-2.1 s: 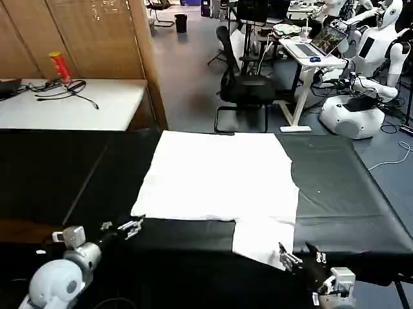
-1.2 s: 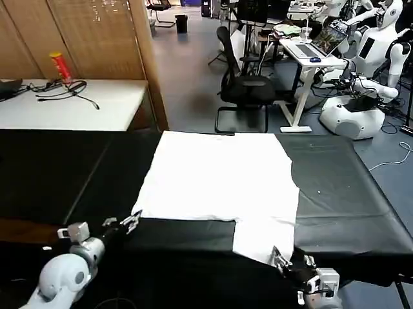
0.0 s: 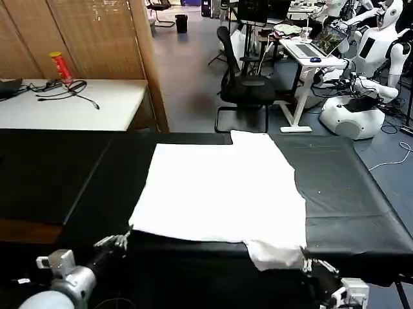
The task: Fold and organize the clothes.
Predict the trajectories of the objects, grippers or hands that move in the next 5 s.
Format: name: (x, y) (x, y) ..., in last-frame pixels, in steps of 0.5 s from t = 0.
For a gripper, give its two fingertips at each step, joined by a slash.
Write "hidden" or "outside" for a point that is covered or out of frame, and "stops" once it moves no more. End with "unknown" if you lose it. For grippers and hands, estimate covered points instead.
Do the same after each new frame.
white T-shirt: (223, 197) (223, 184) (223, 178) (224, 177) (224, 176) (225, 180) (225, 185) (225, 192) (222, 202) stops
robot's left gripper: (135, 223)/(135, 223) (138, 187)/(138, 187) (143, 178)/(143, 178) (140, 175)/(159, 176) (139, 189)/(158, 190) (148, 198)/(150, 198) (146, 203)/(146, 203) (137, 223)/(137, 223) (120, 241)/(143, 245) (118, 216)/(143, 217) (132, 160)/(152, 159)
robot's right gripper: (300, 216)/(300, 216) (289, 183)/(289, 183) (287, 175)/(287, 175) (275, 180)/(295, 180) (286, 194)/(307, 192) (294, 208)/(298, 207) (305, 216)/(305, 216) (307, 235)/(307, 235) (293, 238)/(318, 235) (289, 191)/(312, 189) (273, 155)/(292, 154)

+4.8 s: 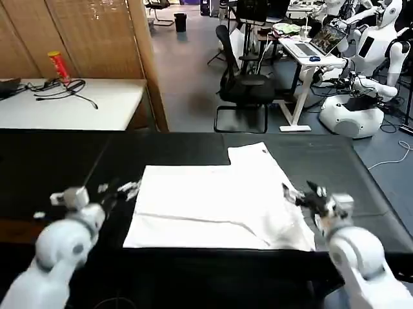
white T-shirt: (221, 204) (221, 204) (221, 204) (221, 204) (222, 204) (222, 205) (221, 209) (221, 216) (222, 220) stops
robot's left gripper: (124, 176)/(145, 174) (140, 157)/(158, 156) (142, 162)/(159, 161) (150, 166)/(154, 165) (153, 167)/(156, 167) (149, 163)/(152, 163) (143, 177)/(147, 177) (134, 189)/(137, 190) (132, 212)/(135, 213) (124, 214)/(145, 219) (123, 189)/(144, 189)
robot's right gripper: (279, 164)/(299, 163) (268, 147)/(287, 147) (262, 150)/(280, 150) (268, 154)/(274, 154) (270, 152)/(270, 152) (280, 149)/(280, 149) (296, 167)/(296, 167) (299, 186)/(299, 186) (296, 203)/(296, 203) (279, 210)/(300, 204) (280, 184)/(301, 182)

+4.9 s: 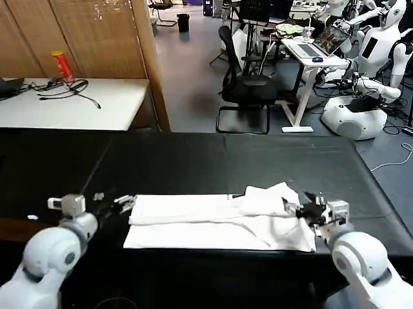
white T-shirt: (222, 220) (222, 220) (222, 220) (221, 218) (219, 215) (219, 215) (219, 215) (216, 215) (201, 212) (186, 210) (177, 209)
robot's left gripper: (120, 190)/(142, 191) (129, 196)/(148, 194) (143, 199)/(145, 199) (141, 194)/(141, 194) (129, 188)/(148, 187) (126, 200)/(146, 198) (138, 209)/(146, 208) (143, 211)/(143, 211) (111, 201)/(111, 201) (83, 195)/(83, 195) (157, 190)/(157, 190)
robot's right gripper: (281, 187)/(303, 184) (275, 183)/(294, 183) (283, 185)/(284, 184) (288, 184)/(288, 184) (279, 181)/(299, 182) (291, 179)/(313, 180) (301, 179)/(325, 181) (302, 176)/(326, 177) (304, 176)/(328, 179) (302, 179)/(326, 182) (307, 184)/(331, 188)

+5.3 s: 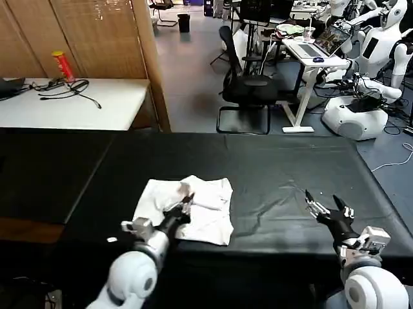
white T-shirt: (184, 210) (190, 211) (192, 210) (192, 210) (192, 210) (192, 210) (191, 210) (191, 210) (148, 198) (96, 180) (138, 199)
robot's left gripper: (193, 195)/(193, 195) (217, 199)/(218, 200) (223, 200)/(243, 201) (178, 179)/(199, 183) (161, 188)/(182, 191) (151, 195)/(169, 193) (156, 198)/(165, 195) (159, 197)/(159, 197) (126, 181)/(126, 181) (88, 153)/(88, 153) (165, 185)/(186, 192)
robot's right gripper: (309, 187)/(334, 191) (310, 186)/(334, 190) (294, 185)/(317, 186) (237, 196)/(257, 189) (232, 204)/(252, 198) (246, 192)/(267, 190) (254, 183)/(277, 182) (255, 182)/(278, 181) (261, 184)/(284, 183) (258, 187)/(281, 185) (254, 192)/(276, 192)

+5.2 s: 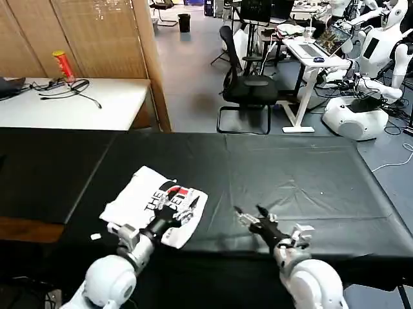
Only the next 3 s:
white T-shirt: (155, 207) (155, 207) (159, 206) (176, 207) (186, 207) stops
robot's left gripper: (180, 191)/(201, 200) (168, 178)/(190, 188) (157, 181)/(181, 189) (151, 184)/(175, 191) (143, 191)/(167, 196) (134, 203)/(157, 206) (112, 216)/(137, 217)
robot's right gripper: (241, 200)/(261, 199) (192, 220)/(211, 218) (199, 219)/(199, 219) (213, 207)/(232, 206) (248, 204)/(268, 199) (272, 202)/(297, 196) (280, 228)/(308, 226)

